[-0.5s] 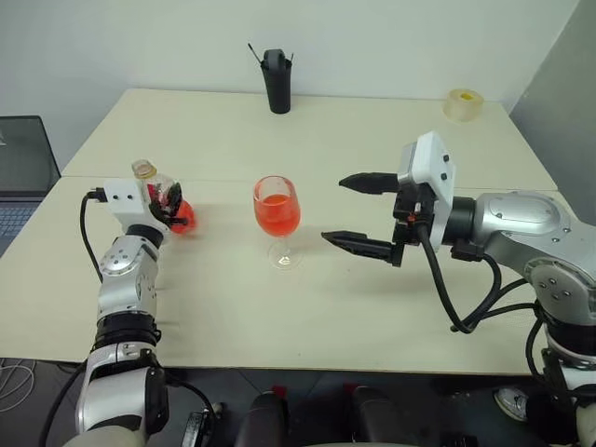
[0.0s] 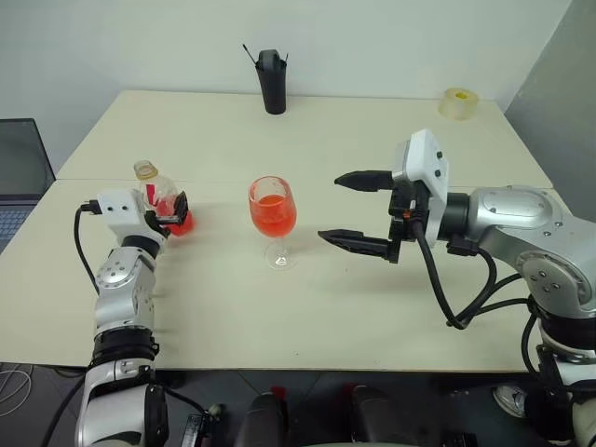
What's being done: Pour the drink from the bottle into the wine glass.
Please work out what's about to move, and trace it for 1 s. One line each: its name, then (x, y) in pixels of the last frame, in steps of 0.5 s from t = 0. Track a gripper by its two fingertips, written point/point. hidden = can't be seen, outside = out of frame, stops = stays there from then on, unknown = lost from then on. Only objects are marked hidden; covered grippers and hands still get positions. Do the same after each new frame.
left gripper: (133, 191)/(183, 192) (109, 163)/(156, 172) (158, 169)/(180, 210)
right gripper: (334, 182)/(318, 233) (335, 182)/(321, 232) (398, 181)/(389, 227)

